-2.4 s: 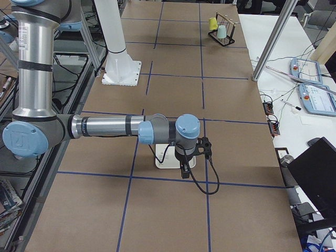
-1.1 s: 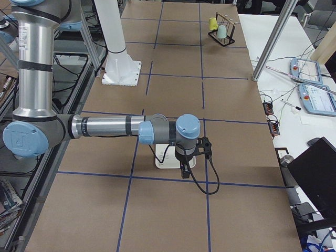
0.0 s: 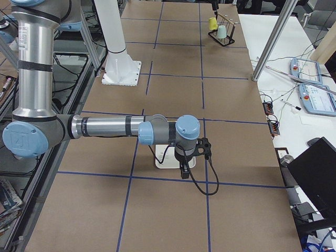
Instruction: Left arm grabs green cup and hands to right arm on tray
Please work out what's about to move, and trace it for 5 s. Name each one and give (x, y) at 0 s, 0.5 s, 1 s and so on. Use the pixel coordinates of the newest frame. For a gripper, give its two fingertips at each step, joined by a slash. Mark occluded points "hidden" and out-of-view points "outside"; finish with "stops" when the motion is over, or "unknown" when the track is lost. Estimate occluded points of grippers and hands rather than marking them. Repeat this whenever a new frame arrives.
pale green cup: (222, 32) (222, 32) (222, 32) (222, 32) (222, 32) (224, 28) (220, 27) (216, 26) (212, 25) (203, 29) (193, 35)
robot's left gripper: (217, 10)/(216, 15) (219, 24)/(218, 30) (221, 27)/(220, 33) (222, 27)/(221, 34) (223, 28)/(222, 33) (225, 25)/(224, 29) (223, 12)/(223, 15) (217, 12)/(218, 15) (211, 22)/(213, 23) (204, 31)/(206, 30) (193, 36)/(196, 33)
robot's right gripper: (180, 157)/(183, 175) (180, 157)/(183, 175) (180, 157)/(183, 175) (180, 157)/(183, 175) (180, 157)/(184, 175) (181, 157)/(184, 175) (181, 156)/(184, 174) (182, 150)/(186, 168) (189, 130)/(191, 147) (191, 104)/(191, 120) (192, 75)/(192, 90)

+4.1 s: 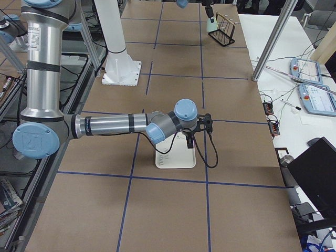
pale green cup: (212, 25) (202, 30) (192, 35) (184, 37) (179, 35) (174, 34) stops
robot's left gripper: (211, 23)/(212, 24) (203, 32)/(205, 31) (192, 36)/(195, 33) (181, 38)/(184, 33) (177, 36)/(180, 30) (173, 34)/(176, 27) (173, 36)/(176, 29) stops
robot's right gripper: (189, 127)/(191, 144) (191, 101)/(191, 117) (191, 73)/(191, 88) (186, 51)/(185, 66) (179, 35)/(178, 49) (176, 29)/(175, 43) (175, 27)/(175, 41) (174, 26)/(173, 40) (174, 24)/(173, 38) (174, 25)/(173, 38) (174, 27)/(173, 35)

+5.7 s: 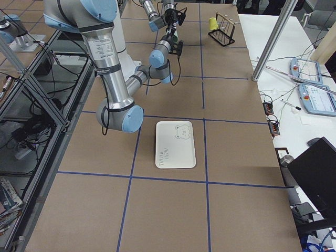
pale green cup: (174, 36) (174, 36) (180, 46) (188, 61) (191, 80) (190, 101) (189, 120) (186, 129) (183, 138) (182, 139) (180, 140)
robot's left gripper: (171, 38)/(174, 31) (173, 39)/(177, 28) (186, 40)/(191, 31) (198, 43)/(202, 40) (203, 30)/(204, 33) (199, 10)/(197, 16) outside/(187, 5) outside stops
robot's right gripper: (174, 30)/(174, 32) (174, 31)/(174, 32) (177, 35)/(177, 36) (190, 55)/(190, 56) (194, 76)/(194, 77) (191, 100)/(191, 100) (187, 117)/(187, 117) (183, 124)/(183, 125) (183, 133)/(183, 134) (180, 135)/(180, 136) (178, 133)/(178, 138)

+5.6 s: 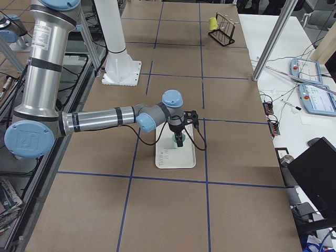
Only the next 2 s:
robot's right gripper: (178, 132)/(180, 146) (171, 146)/(175, 163) (165, 150)/(167, 167) stops

